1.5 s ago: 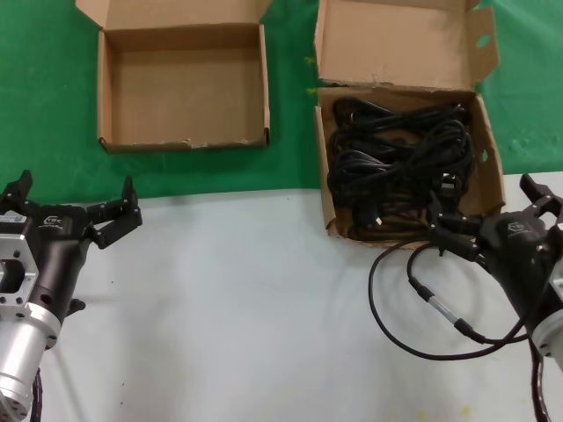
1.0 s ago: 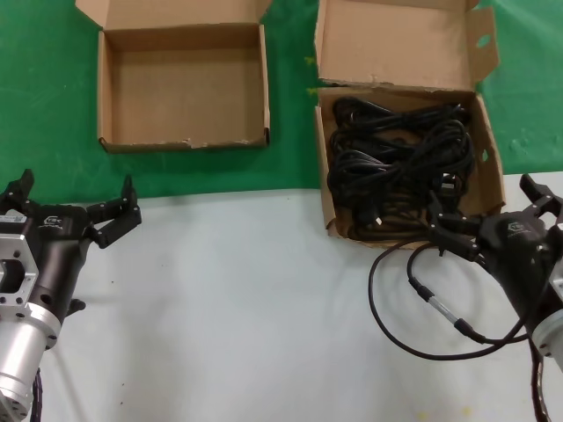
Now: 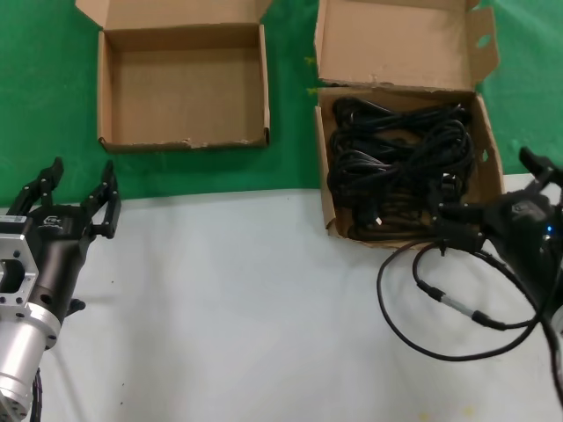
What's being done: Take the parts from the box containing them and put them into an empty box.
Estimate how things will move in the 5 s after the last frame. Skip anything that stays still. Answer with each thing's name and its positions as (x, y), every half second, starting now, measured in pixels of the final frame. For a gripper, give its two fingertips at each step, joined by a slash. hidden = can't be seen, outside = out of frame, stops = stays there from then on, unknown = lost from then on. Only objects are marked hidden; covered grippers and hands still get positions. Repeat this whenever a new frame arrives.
bundled black power cord: (400, 170) (400, 170) (400, 170) (400, 170) (400, 170) (400, 170) (403, 166) (393, 136) (305, 82) (214, 64) (184, 76)
left gripper: (59, 158)/(110, 161) (68, 158)/(100, 160) (78, 158)/(91, 159) stops
right gripper: (432, 181)/(523, 149) (425, 200)/(473, 144) (419, 219)/(423, 139) (412, 218)/(400, 141) (406, 203)/(396, 148) (399, 187)/(393, 157) (400, 173)/(397, 160) (390, 140)/(388, 130) (304, 85)/(300, 75) (213, 66)/(211, 56) (185, 73)/(183, 56)

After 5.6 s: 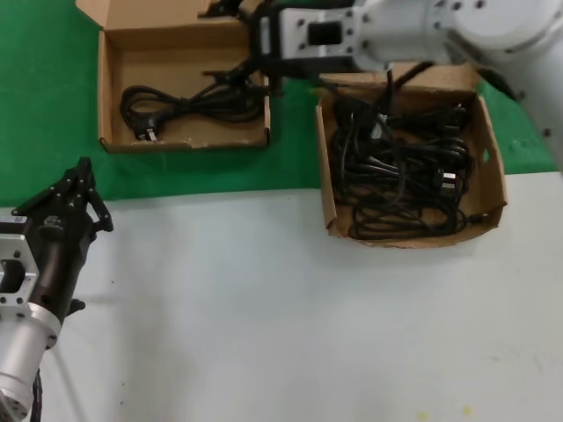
left gripper: (82, 157)/(87, 158) (83, 157)/(88, 158) (69, 158)/(99, 160) (49, 164)/(111, 167) (31, 171)/(122, 175) (24, 175)/(125, 179) stops
right gripper: (203, 73)/(199, 15) (237, 61)/(243, 2) (251, 81)/(280, 0) (269, 98)/(321, 15) (296, 114)/(369, 41) (344, 141)/(428, 91) (386, 167)/(474, 134) (428, 193)/(520, 178) stops

